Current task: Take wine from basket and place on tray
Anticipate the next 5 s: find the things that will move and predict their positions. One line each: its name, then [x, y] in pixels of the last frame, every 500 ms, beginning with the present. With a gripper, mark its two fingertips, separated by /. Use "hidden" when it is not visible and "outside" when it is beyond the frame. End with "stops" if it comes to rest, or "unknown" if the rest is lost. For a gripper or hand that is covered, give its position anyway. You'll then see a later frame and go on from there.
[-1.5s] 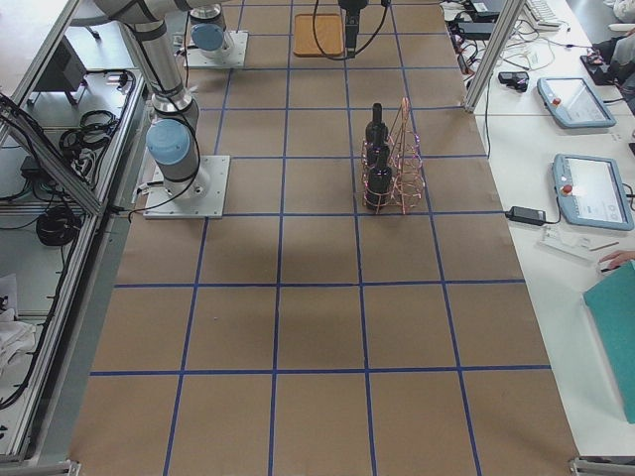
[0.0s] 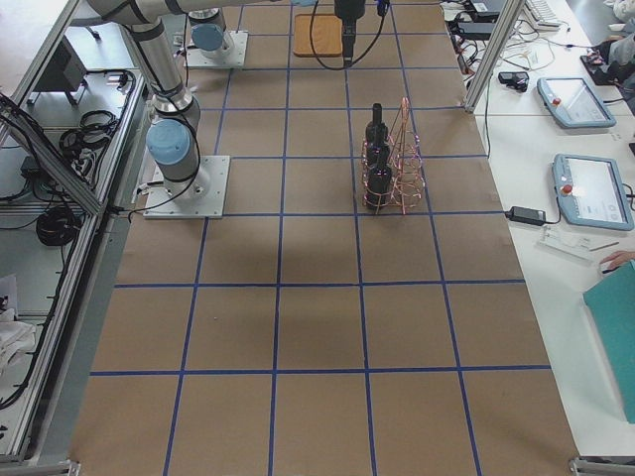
dark wine bottle: [378, 161] [378, 161] [378, 161] [378, 161] [378, 161] [378, 161] [378, 160] [378, 158] [375, 150] [361, 120] [347, 91]
robot's right gripper: [349, 47]/[348, 66] [352, 55]/[350, 75] [360, 71]/[362, 92] [377, 111]/[380, 133] [381, 118]/[382, 140] [380, 124]/[382, 144] [379, 130]/[380, 144] [379, 133]/[379, 143] [379, 127]/[380, 135] [364, 86]/[364, 94] [329, 47]/[327, 54]

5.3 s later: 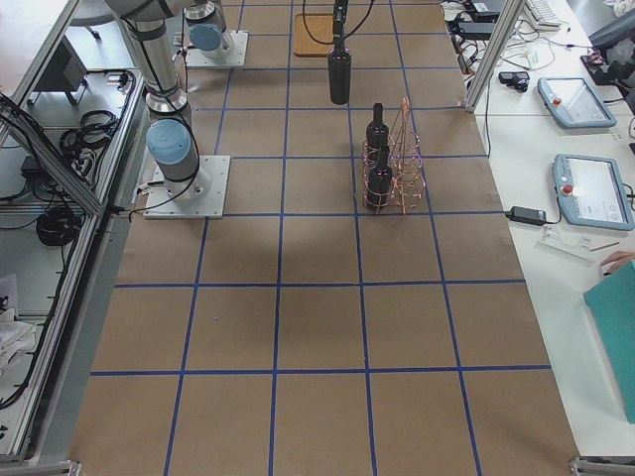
robot's left gripper: outside outside outside outside outside outside outside outside outside/[323, 11] [329, 5]/[329, 17] [340, 11]/[340, 24]
robot's right gripper: [336, 38]/[335, 45] [343, 45]/[342, 51] [339, 51]/[338, 56] [344, 43]/[342, 56] [365, 41]/[370, 59] [362, 54]/[370, 73] [342, 62]/[349, 82] stops

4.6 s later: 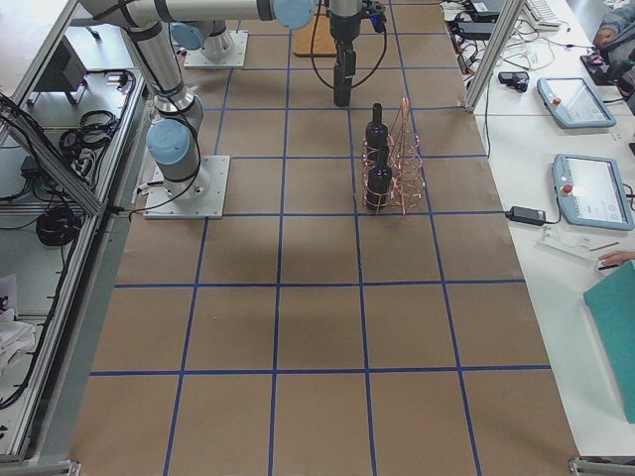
dark wine bottle: [343, 77] [343, 77] [343, 77] [343, 77] [343, 77] [342, 76] [341, 75] [340, 74] hidden hidden [324, 5]
robot's left gripper: [331, 5]/[331, 18] [342, 14]/[342, 27] [348, 32]/[347, 45] [346, 42]/[344, 54] [346, 44]/[344, 55] [345, 47]/[343, 55] [344, 49]/[343, 54] [343, 31]/[342, 36] [349, 3]/[348, 8] outside outside

